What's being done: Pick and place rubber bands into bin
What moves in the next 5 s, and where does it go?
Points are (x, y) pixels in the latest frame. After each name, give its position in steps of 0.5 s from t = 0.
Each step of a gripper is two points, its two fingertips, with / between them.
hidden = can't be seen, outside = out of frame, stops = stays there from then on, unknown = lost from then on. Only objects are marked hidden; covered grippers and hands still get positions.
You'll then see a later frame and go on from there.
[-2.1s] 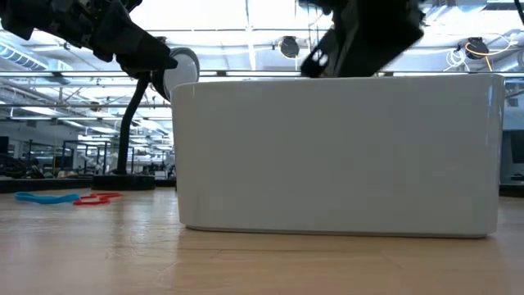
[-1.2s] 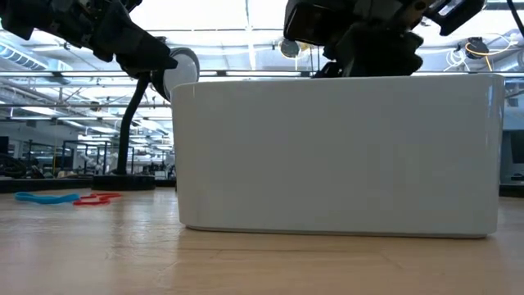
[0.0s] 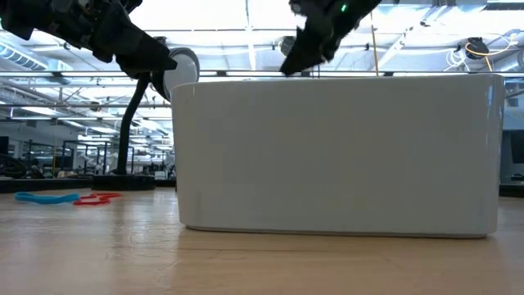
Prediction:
robot's left gripper: (178, 65)/(170, 54) (176, 69)/(168, 58) (173, 75)/(165, 65) stops
robot's right gripper: (289, 63)/(293, 64) (291, 137)/(295, 134) (291, 168)/(296, 165) (298, 177)/(303, 175) (309, 190)/(311, 188) (300, 178)/(300, 178) (294, 73)/(294, 73) outside outside (312, 64)/(312, 64) (314, 148)/(314, 148)

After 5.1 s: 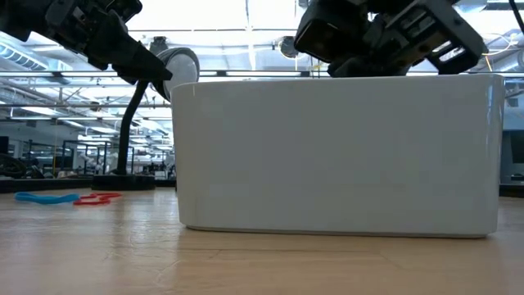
robot's right gripper: (312, 150)/(312, 150) (310, 149)/(309, 150) (312, 120)/(302, 125) outside outside (267, 115)/(265, 113) (271, 161)/(269, 157) (269, 177)/(266, 173) (271, 178)/(270, 174) (277, 182)/(276, 179) (280, 183)/(279, 182)

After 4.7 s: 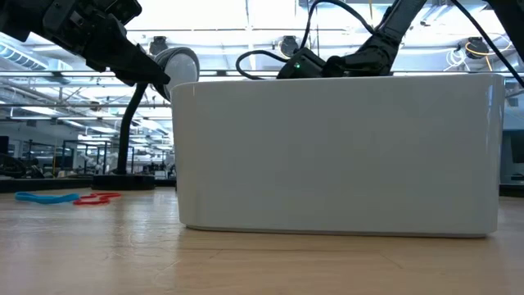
robot's right gripper: (278, 182)/(277, 180) (277, 181)/(277, 181) (275, 165)/(275, 165) (277, 40)/(277, 40) outside (318, 17)/(318, 17) (313, 124)/(313, 124) (315, 147)/(314, 147) (318, 145)/(309, 147) (298, 39)/(290, 42) outside

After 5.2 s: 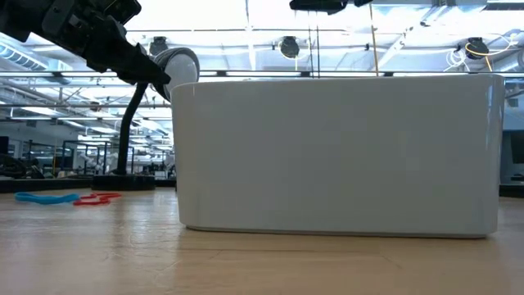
robot's right gripper: outside/(299, 3) (304, 18)/(303, 21) (274, 89)/(278, 90) (271, 156)/(276, 155) (271, 172)/(276, 170) (275, 175)/(276, 174) (274, 170)/(275, 170) (279, 65)/(279, 66) outside (319, 8)/(319, 8) (330, 119)/(330, 119)

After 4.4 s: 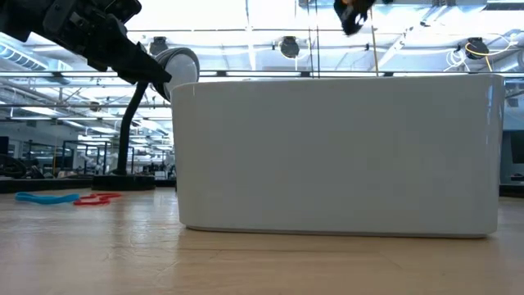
robot's right gripper: outside (329, 102)/(329, 102) (332, 126)/(332, 126) (337, 125)/(336, 126) (339, 123)/(334, 126) (347, 71)/(339, 78) outside outside (418, 13)/(409, 22) (418, 39)/(412, 44) (409, 56)/(404, 60)

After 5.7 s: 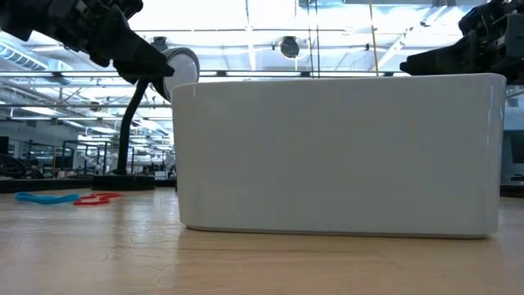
blue rubber band: hidden hidden hidden hidden hidden hidden hidden hidden (215, 72) (195, 13) (281, 5)
robot's left gripper: (175, 72)/(167, 61) (179, 61)/(172, 50) (189, 64)/(182, 61) (200, 118)/(193, 120) (205, 172)/(196, 177) (213, 198)/(203, 204) (212, 201)/(205, 205) (212, 190)/(212, 191) (223, 49)/(223, 49) outside outside
robot's right gripper: (408, 63)/(403, 66) (408, 66)/(403, 69) (408, 67)/(403, 70) (408, 71)/(403, 74) (408, 73)/(403, 75) (408, 73)/(403, 76) stops

